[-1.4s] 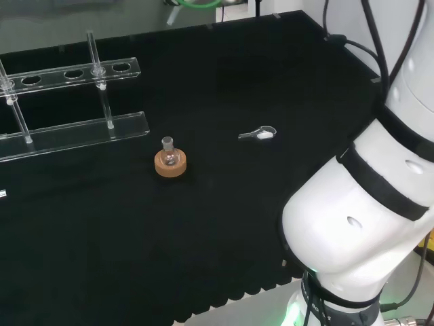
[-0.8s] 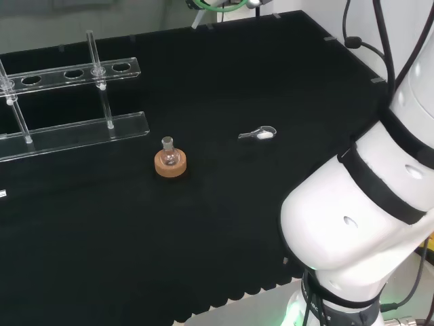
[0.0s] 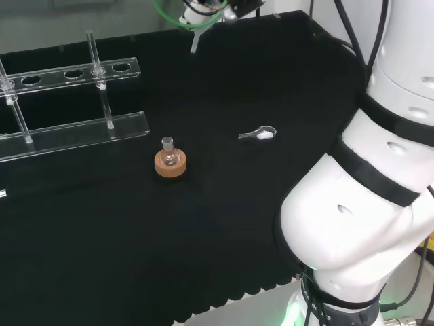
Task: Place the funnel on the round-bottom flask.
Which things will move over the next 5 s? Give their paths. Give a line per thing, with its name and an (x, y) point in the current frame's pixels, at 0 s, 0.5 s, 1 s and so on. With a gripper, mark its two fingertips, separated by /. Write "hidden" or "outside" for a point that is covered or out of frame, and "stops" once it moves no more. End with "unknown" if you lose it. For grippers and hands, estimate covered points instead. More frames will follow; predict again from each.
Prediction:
translucent plastic funnel: (203, 27) (189, 51) (180, 68) (172, 82) (166, 95) (170, 98) (175, 102) (175, 106) (174, 110) (177, 113) (180, 119)
robot gripper: (186, 28)/(218, 11) (172, 54)/(206, 34) (163, 72)/(196, 50) (154, 88)/(187, 64) (148, 102)/(181, 76) (153, 104)/(186, 79) (158, 107)/(191, 83) (158, 111)/(191, 87) (156, 115)/(188, 92) (160, 118)/(191, 95) (163, 125)/(192, 106)

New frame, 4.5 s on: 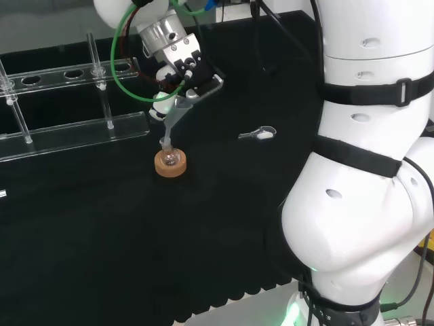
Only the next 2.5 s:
translucent plastic funnel: (177, 113) (180, 119) (172, 130) (169, 130) (168, 128) (167, 126)
robot gripper: (160, 118)/(191, 95) (163, 125)/(192, 106) (156, 138)/(181, 125) (153, 130)/(180, 115) (151, 81)/(201, 71) (148, 33)/(221, 28)

